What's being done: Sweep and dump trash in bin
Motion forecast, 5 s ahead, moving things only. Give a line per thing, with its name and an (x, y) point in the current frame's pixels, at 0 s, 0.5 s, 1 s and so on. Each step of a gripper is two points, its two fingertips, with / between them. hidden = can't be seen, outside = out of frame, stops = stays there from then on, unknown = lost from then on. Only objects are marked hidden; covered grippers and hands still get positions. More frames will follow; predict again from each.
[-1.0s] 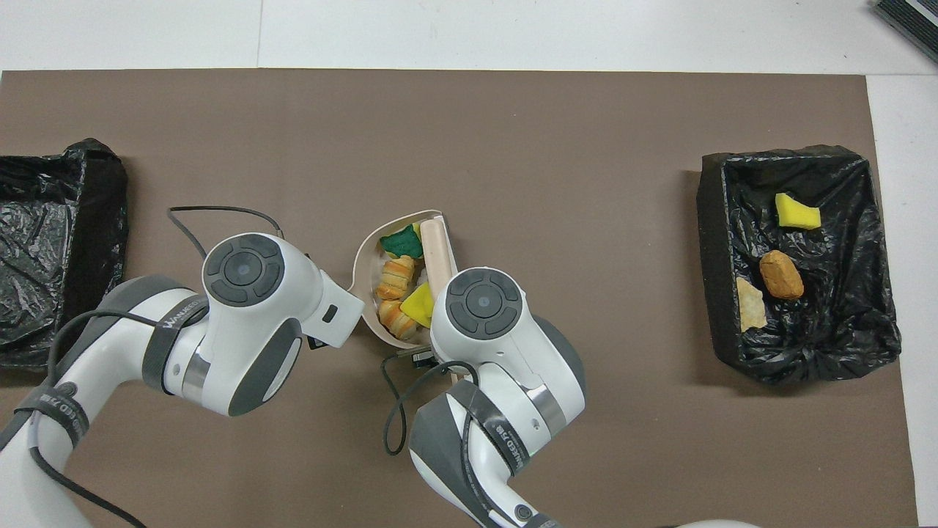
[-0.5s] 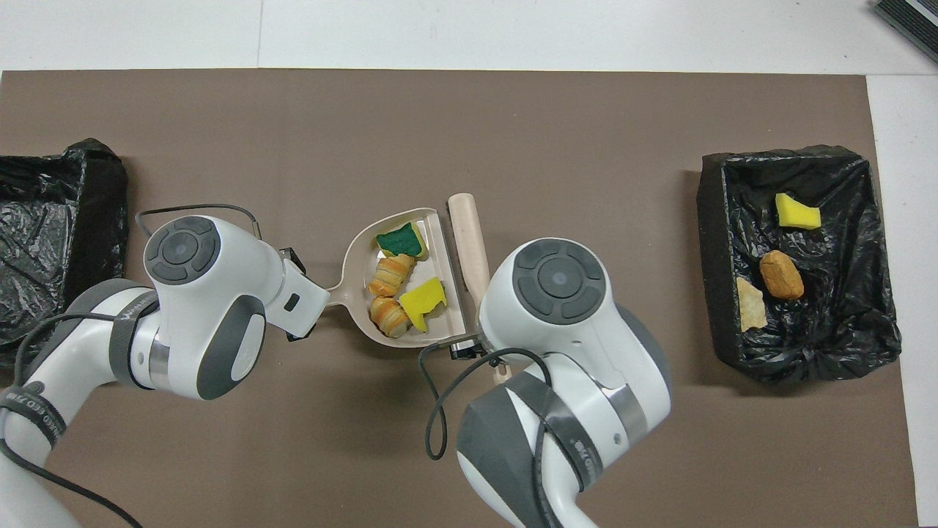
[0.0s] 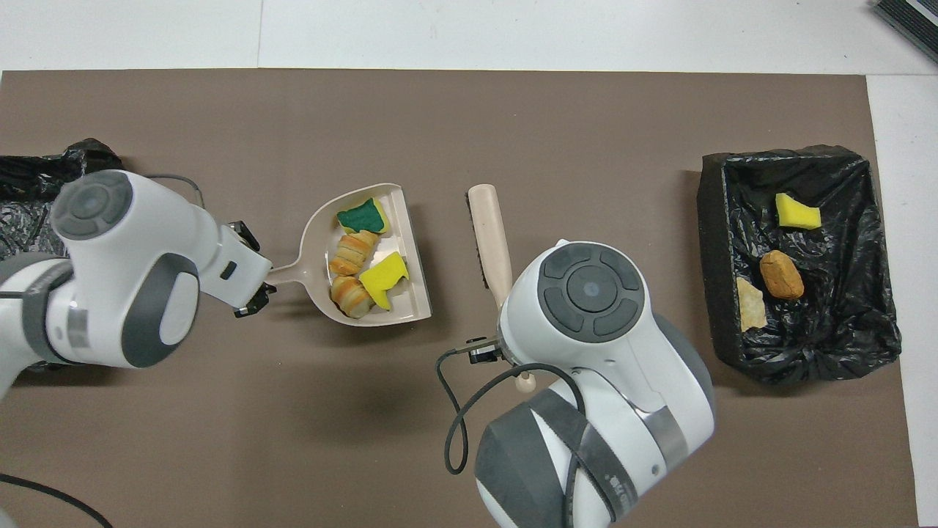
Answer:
beige dustpan: (355, 258) (241, 235) (122, 222) (38, 232) (2, 214) hidden hidden (12, 213) (82, 177) (210, 148) (350, 159)
beige hand brush: (501, 286) (450, 342) (404, 393) (402, 406) (412, 412) (409, 414) stops
green and yellow sponge: (363, 217) (256, 190) (141, 172) hidden hidden (19, 192) (18, 186) hidden hidden hidden (18, 186)
yellow sponge piece: (384, 277) (274, 257) (157, 245) (56, 261) (2, 257) (45, 257) (45, 257) (45, 257) (45, 257) (45, 257) hidden
striped croissant: (353, 252) (244, 229) (128, 214) hidden hidden (19, 245) (19, 245) hidden (19, 245) hidden (19, 245)
round striped pastry: (350, 296) (239, 278) (122, 268) hidden hidden (10, 299) (10, 299) (10, 299) (10, 299) (10, 299) hidden
robot's left gripper: (265, 286)/(262, 268) (144, 249)/(141, 229) (4, 253)/(3, 232) outside outside outside outside outside outside (137, 216)/(119, 202) (330, 231)/(312, 227)
robot's right gripper: (524, 347)/(506, 350) (495, 371)/(476, 373) (412, 460)/(394, 461) (413, 462)/(397, 462) (419, 463)/(403, 463) (418, 462)/(403, 462) (422, 459)/(393, 459) (440, 419)/(396, 414) (545, 357)/(480, 336) (737, 277)/(662, 256) (856, 258)/(767, 238)

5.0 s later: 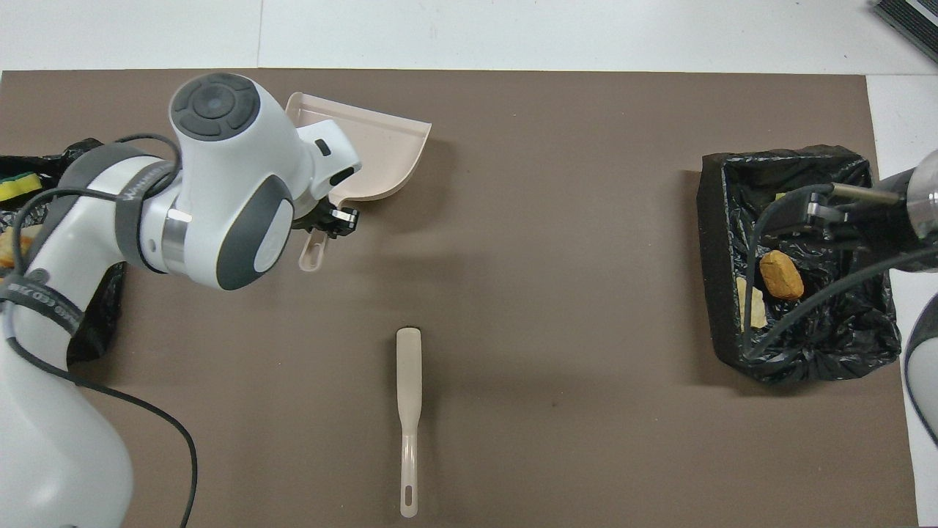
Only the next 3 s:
beige dustpan: (355, 160) (402, 187) (422, 199) stops
robot's left gripper: (335, 231)/(316, 227) (420, 256)/(402, 256) (389, 222)/(334, 226) (247, 182)/(184, 180) (129, 199)/(58, 194) (124, 214)/(51, 207) (131, 214)/(57, 207)
robot's right gripper: (859, 256)/(769, 236) (860, 246)/(769, 227) (881, 251)/(792, 232) (867, 258)/(780, 239) (857, 253)/(772, 235) stops

